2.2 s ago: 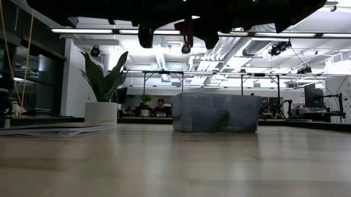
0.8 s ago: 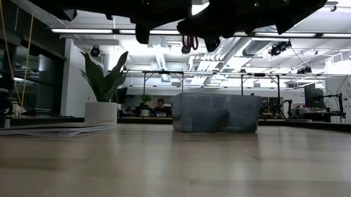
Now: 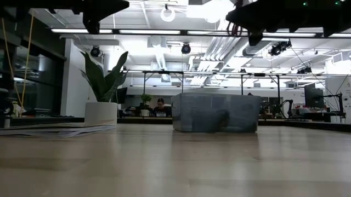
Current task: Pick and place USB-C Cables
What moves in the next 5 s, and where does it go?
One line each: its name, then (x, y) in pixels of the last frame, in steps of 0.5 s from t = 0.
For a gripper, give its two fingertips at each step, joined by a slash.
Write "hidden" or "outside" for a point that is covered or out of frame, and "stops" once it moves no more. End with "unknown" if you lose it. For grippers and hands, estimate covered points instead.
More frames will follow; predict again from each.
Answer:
coiled red and black USB-C cable: (236, 19) (235, 19) (235, 19) (226, 45) (218, 70) (212, 94) (216, 109) (217, 113) (217, 114) stops
robot's right gripper: (225, 17)/(225, 17) (226, 15)/(226, 16) (226, 15)/(226, 16) (217, 56)/(217, 56) (214, 88)/(214, 88) (220, 104)/(220, 104) (226, 121)/(226, 121) (224, 121)/(225, 121) (225, 122)/(225, 121) (223, 123)/(226, 120) (222, 112)/(223, 110)

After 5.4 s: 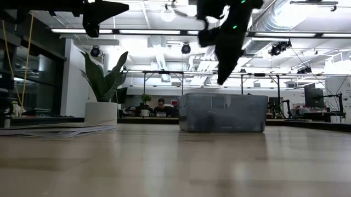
robot's left gripper: outside outside outside outside (131, 10)/outside (125, 21)/(124, 12) (112, 9)/(112, 9) (102, 30)/(102, 30) (99, 45)/(99, 45) (97, 51)/(97, 51) (97, 51)/(97, 51)
robot's right gripper: (218, 85)/(219, 86) (218, 36)/(218, 44) (221, 7)/(219, 19) (221, 11)/(219, 22) (221, 11)/(219, 22) (221, 11)/(219, 22) (221, 12)/(219, 23) (221, 12)/(219, 23) (221, 12)/(219, 24) (221, 18)/(220, 29) (221, 19)/(220, 30)

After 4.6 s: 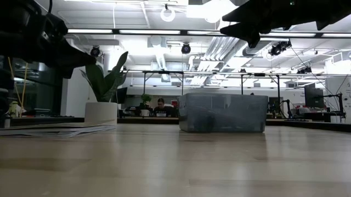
robot's right gripper: (221, 19)/(220, 30) (221, 19)/(220, 30) (225, 15)/(223, 26) (251, 16)/(251, 16) (267, 16)/(267, 16) (277, 24)/(277, 24) (275, 32)/(275, 32) (274, 49)/(274, 49) stops

